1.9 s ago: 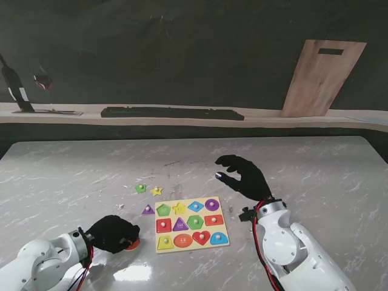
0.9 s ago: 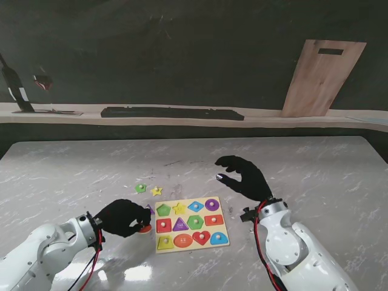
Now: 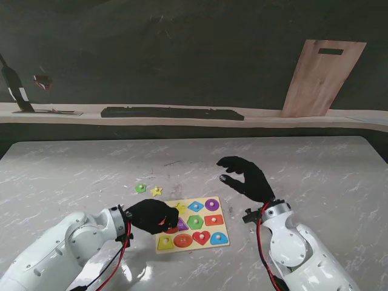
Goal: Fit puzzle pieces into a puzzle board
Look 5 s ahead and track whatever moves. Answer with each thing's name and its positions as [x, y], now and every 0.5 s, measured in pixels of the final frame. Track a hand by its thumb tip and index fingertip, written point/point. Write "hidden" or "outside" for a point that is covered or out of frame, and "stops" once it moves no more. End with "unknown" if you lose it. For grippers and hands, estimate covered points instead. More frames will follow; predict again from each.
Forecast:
orange oval puzzle piece: [170, 229] [178, 233] [181, 235] [183, 239] stops
left robot hand: [168, 228]/[173, 226] [176, 231]/[181, 229] [179, 233]/[184, 231] [181, 236]/[187, 235] [182, 238]/[187, 235] [182, 239]/[187, 235] stops
right robot hand: [220, 177]/[217, 164] [222, 177]/[218, 164] [224, 176]/[221, 163] [226, 176]/[222, 162] [227, 175]/[223, 162] [228, 175]/[224, 162] [229, 175]/[225, 161] [229, 174]/[226, 161] stops

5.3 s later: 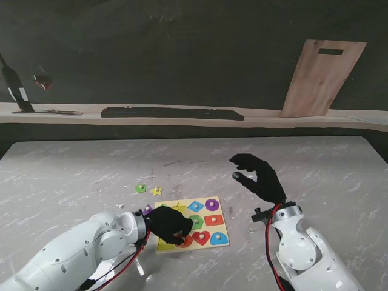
left robot hand: [182, 242]/[185, 235] [183, 237]/[184, 225] [177, 224]/[178, 209] [156, 211]/[157, 193] [135, 212]/[137, 193] [127, 210]/[131, 193] [130, 201]/[133, 188] [136, 194]/[139, 184] [139, 193]/[142, 184] stops
right robot hand: [233, 175]/[230, 161] [233, 175]/[230, 161] [229, 175]/[225, 162] [224, 175]/[220, 162] [218, 176]/[216, 163] [214, 176]/[213, 164] stops

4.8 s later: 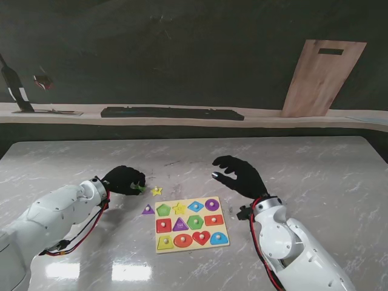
green pentagon puzzle piece: [141, 189] [139, 189] [137, 191] hidden hidden [130, 224] stops
left robot hand: [140, 192]/[142, 186] [139, 192]/[142, 187] [138, 195]/[141, 191] [134, 202]/[139, 197] [133, 219]/[138, 214] [133, 227]/[136, 221] [132, 227]/[134, 220] [131, 225]/[133, 220] [129, 224]/[133, 220] [128, 224]/[132, 219] [126, 223]/[132, 218]
right robot hand: [213, 175]/[213, 164] [213, 175]/[213, 164] [212, 175]/[213, 164] [212, 176]/[213, 165] [212, 178]/[213, 168] [213, 180]/[213, 170] [213, 181]/[213, 170] [213, 181]/[213, 170] stops

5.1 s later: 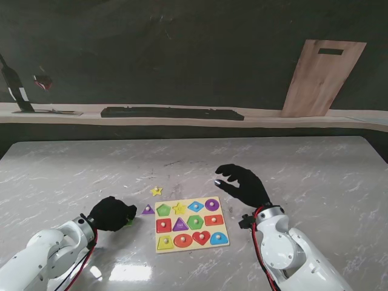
green pentagon puzzle piece: [127, 222] [127, 222] [125, 222] [125, 224] [133, 222] [147, 212] [159, 207] [164, 208] stops
left robot hand: [126, 222]/[132, 218] [126, 222]/[131, 218] [124, 223]/[129, 219] [123, 225]/[128, 220] [132, 222]/[137, 217] [146, 212]/[152, 208] [158, 206]/[163, 202] [164, 206]/[169, 203] [165, 209]/[170, 206] stops
right robot hand: [215, 182]/[216, 172] [216, 181]/[217, 171] [218, 181]/[219, 171] [220, 179]/[219, 169] [223, 175]/[220, 164] [229, 172]/[224, 160] stops

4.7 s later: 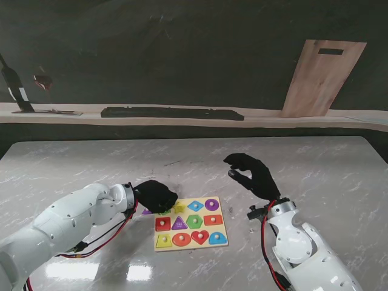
left robot hand: [165, 209]/[170, 206] [164, 210]/[169, 206] [162, 211]/[169, 208] [161, 210]/[168, 207] [161, 210]/[168, 207] [160, 211]/[167, 206] [157, 210]/[166, 202] [155, 207]/[162, 197] [153, 199]/[157, 190] [153, 195]/[156, 187] [154, 194]/[156, 186]

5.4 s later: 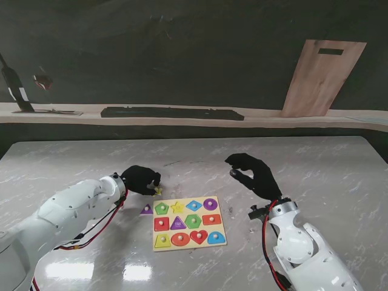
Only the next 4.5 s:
yellow star puzzle piece: [157, 191] [157, 191] [157, 191] [158, 191] [161, 190] [167, 193] [175, 200] [177, 204] [179, 207] [178, 207]
left robot hand: [155, 192]/[156, 185] [155, 192]/[157, 185] [156, 191]/[157, 185] [157, 190]/[158, 185] [160, 189]/[161, 185] [166, 192]/[167, 188] [173, 199]/[175, 195] [175, 202]/[177, 199] [177, 206]/[179, 202] [177, 207]/[179, 203]

